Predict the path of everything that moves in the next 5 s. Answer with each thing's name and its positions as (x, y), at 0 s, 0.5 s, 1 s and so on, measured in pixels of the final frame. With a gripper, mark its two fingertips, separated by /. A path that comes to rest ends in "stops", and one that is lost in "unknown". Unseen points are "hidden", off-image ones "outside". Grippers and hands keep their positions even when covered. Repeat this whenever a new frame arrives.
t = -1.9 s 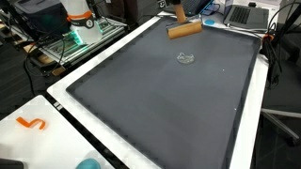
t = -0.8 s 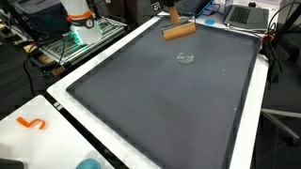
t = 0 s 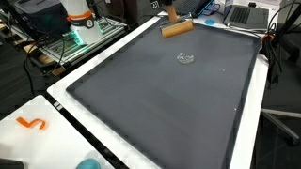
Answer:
wooden hand roller: (176, 24) (177, 23) (178, 20) (179, 16) (183, 12) (187, 7) (188, 5) (188, 5) (186, 6) (178, 21) (176, 31)
gripper: (168, 5)/outside (170, 4)/outside (173, 1)/outside outside outside outside outside outside outside outside (183, 13)/(178, 10)

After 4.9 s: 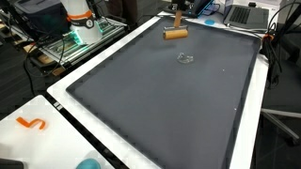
wooden hand roller: (176, 30) (176, 38) (177, 43) (181, 47) (182, 48) (184, 49) (185, 51) (186, 52) (188, 53) (189, 54) (191, 62)
gripper: (183, 11)/(178, 8) (183, 20)/(177, 17) (184, 28)/(179, 24) (187, 31)/(181, 27) (188, 32)/(182, 29) (190, 34)/(184, 30) (191, 35)/(186, 31) (192, 37)/(188, 32) (194, 38)/(190, 33) (195, 39)/(191, 34) (195, 45)/(192, 40)

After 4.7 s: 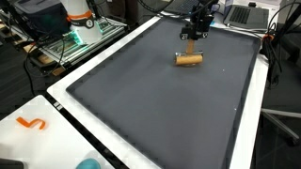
wooden hand roller: (190, 55) (191, 65) (192, 67) (200, 50) (207, 32) (202, 23) (198, 14) (195, 16) stops
gripper: (195, 40)/(191, 35) (195, 49)/(192, 44) (197, 50)/(194, 45) (205, 35)/(201, 31) (212, 6)/(208, 4) outside outside outside outside outside outside

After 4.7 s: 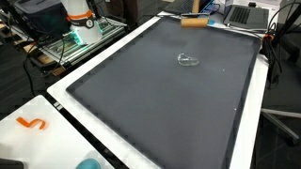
wooden hand roller: (195, 18) (197, 17) (200, 16) (205, 15) (209, 13) (213, 15) (212, 18) (211, 22) (206, 32) (200, 38) (194, 42)
gripper: outside outside outside outside outside outside outside outside (202, 14)/(208, 3) (192, 22)/(199, 10) (183, 27)/(191, 16)

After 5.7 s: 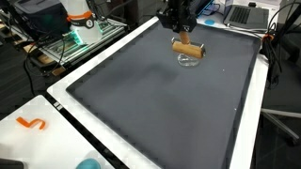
wooden hand roller: (188, 46) (182, 46) (178, 44) (175, 43) (173, 39) (176, 33) (177, 25) (179, 19) (183, 16) (189, 16) (191, 16)
gripper: (176, 33)/(184, 22) (170, 32)/(178, 22) (167, 30)/(174, 19) (164, 28)/(171, 18) (164, 25)/(170, 16) (170, 19)/(174, 11) (174, 10)/(177, 3) (179, 0)/outside outside outside outside

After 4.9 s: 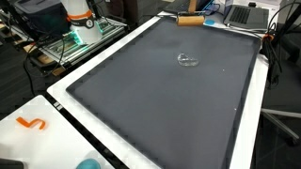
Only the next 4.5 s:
wooden hand roller: (191, 16) (192, 16) (192, 16) (190, 21) (185, 32) (182, 41) (182, 46) (182, 48) (183, 49) (186, 52)
gripper: outside outside outside outside (195, 14)/(188, 11) (190, 25)/(184, 21) (187, 31)/(181, 28) (187, 32)/(181, 29) (189, 33)/(183, 30) (193, 36)/(187, 32)

